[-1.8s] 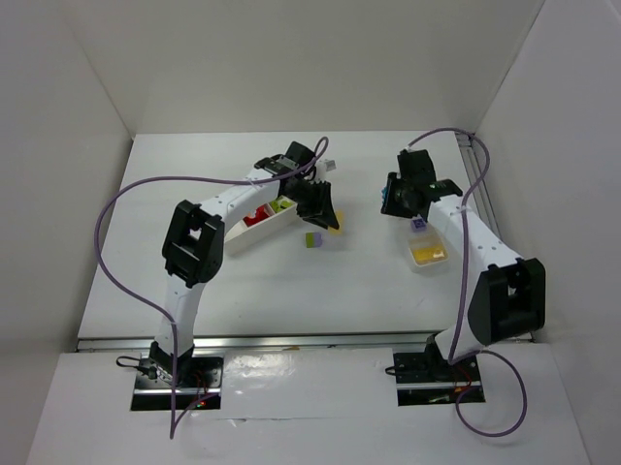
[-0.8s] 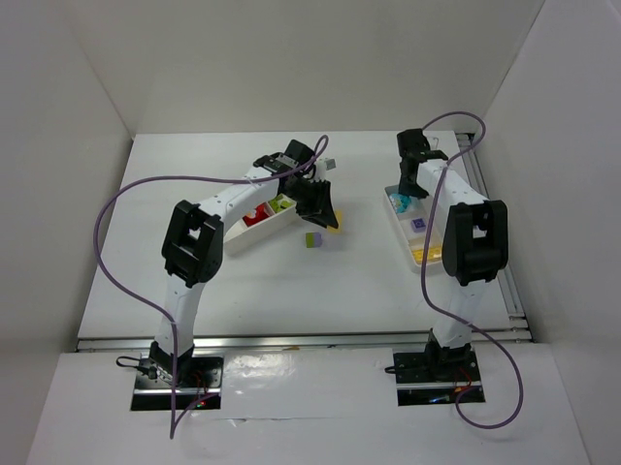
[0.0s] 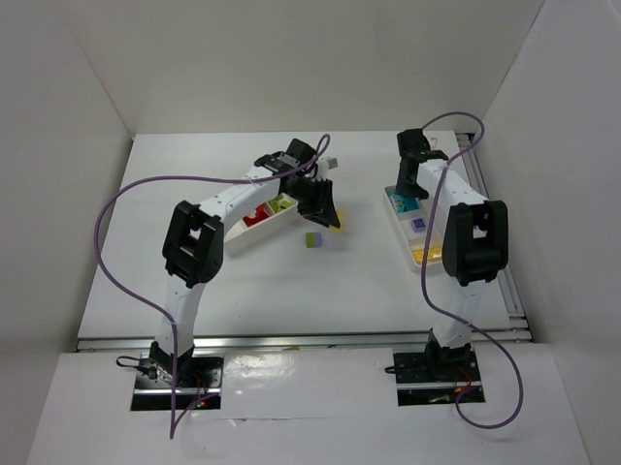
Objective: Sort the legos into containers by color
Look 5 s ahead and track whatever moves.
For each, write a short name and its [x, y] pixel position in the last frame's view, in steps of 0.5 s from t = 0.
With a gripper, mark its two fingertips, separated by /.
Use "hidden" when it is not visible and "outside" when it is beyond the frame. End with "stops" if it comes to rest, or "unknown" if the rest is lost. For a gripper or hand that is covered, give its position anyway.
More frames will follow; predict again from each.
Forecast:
yellow lego brick: [336, 221] [359, 215] [392, 221] [417, 230] [429, 240] [423, 246] [418, 252] [417, 253] hidden hidden [417, 253]
robot's left gripper: [331, 226]/[335, 226] [349, 222]/[353, 222] [411, 250]/[414, 251] [422, 240]/[425, 240] [421, 243]/[433, 243] [363, 247]/[382, 252] [288, 235]/[312, 238] [282, 239]/[302, 242] [265, 238]/[284, 238] [268, 231]/[286, 231] [273, 228]/[289, 227]
robot's right gripper: [406, 195]/[419, 197] [424, 183]/[446, 191] [459, 211]/[478, 229] [463, 215]/[481, 233] [461, 215]/[478, 233] [448, 207]/[467, 223] [377, 204]/[397, 210] [335, 246]/[352, 241] [321, 249]/[341, 237] [309, 242]/[327, 229] [315, 238]/[323, 232]

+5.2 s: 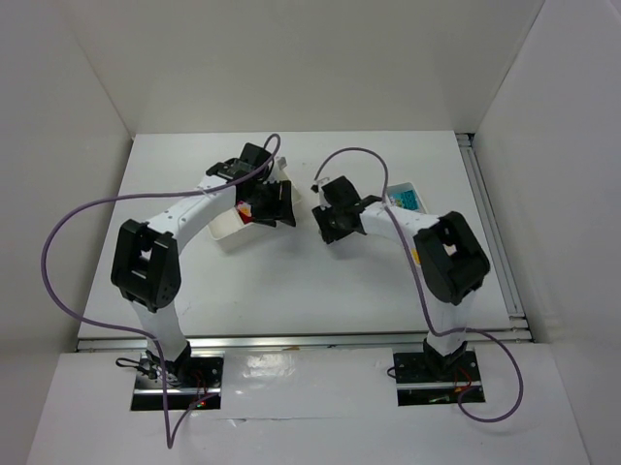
lime green lego brick: hidden [334, 217] [335, 222] [334, 223] [333, 223] [332, 223] [321, 211] [298, 194] [273, 182] [273, 190] [276, 194]
robot's left gripper: [275, 224]/[293, 224] [311, 232]/[329, 223] [319, 223]/[333, 212] [330, 228]/[341, 220] [337, 223]/[341, 219] [331, 222]/[335, 218] [312, 211]/[317, 207] [291, 179]/[299, 177] [268, 182]/[277, 180] [261, 187]/[283, 183] [258, 184]/[283, 180]
robot's right gripper: [325, 238]/[334, 233] [334, 225]/[344, 221] [336, 231]/[346, 227] [337, 232]/[347, 229] [337, 231]/[347, 228] [336, 231]/[346, 227] [345, 233]/[355, 229] [377, 221]/[389, 220] [382, 218]/[394, 218] [386, 216]/[398, 217] [416, 209]/[428, 213]

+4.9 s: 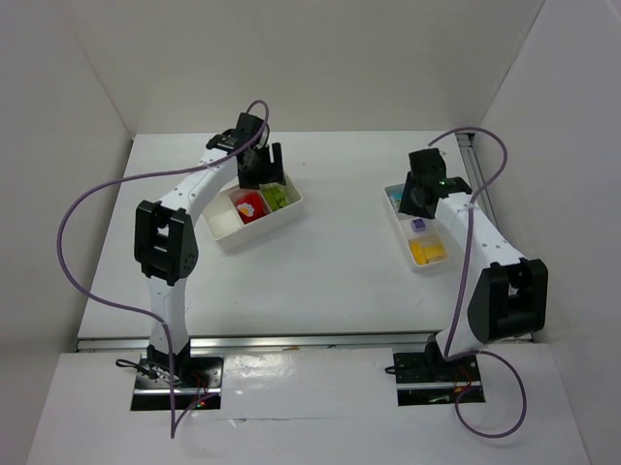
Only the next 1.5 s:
purple lego brick: hidden [423, 221] [416, 232] [412, 234]
robot's left gripper: [259, 187]/[283, 183] [261, 168]/[286, 165] stops
robot's right gripper: [407, 210]/[419, 213] [419, 217]/[430, 221] [413, 216]/[441, 227] [452, 202]/[477, 222]

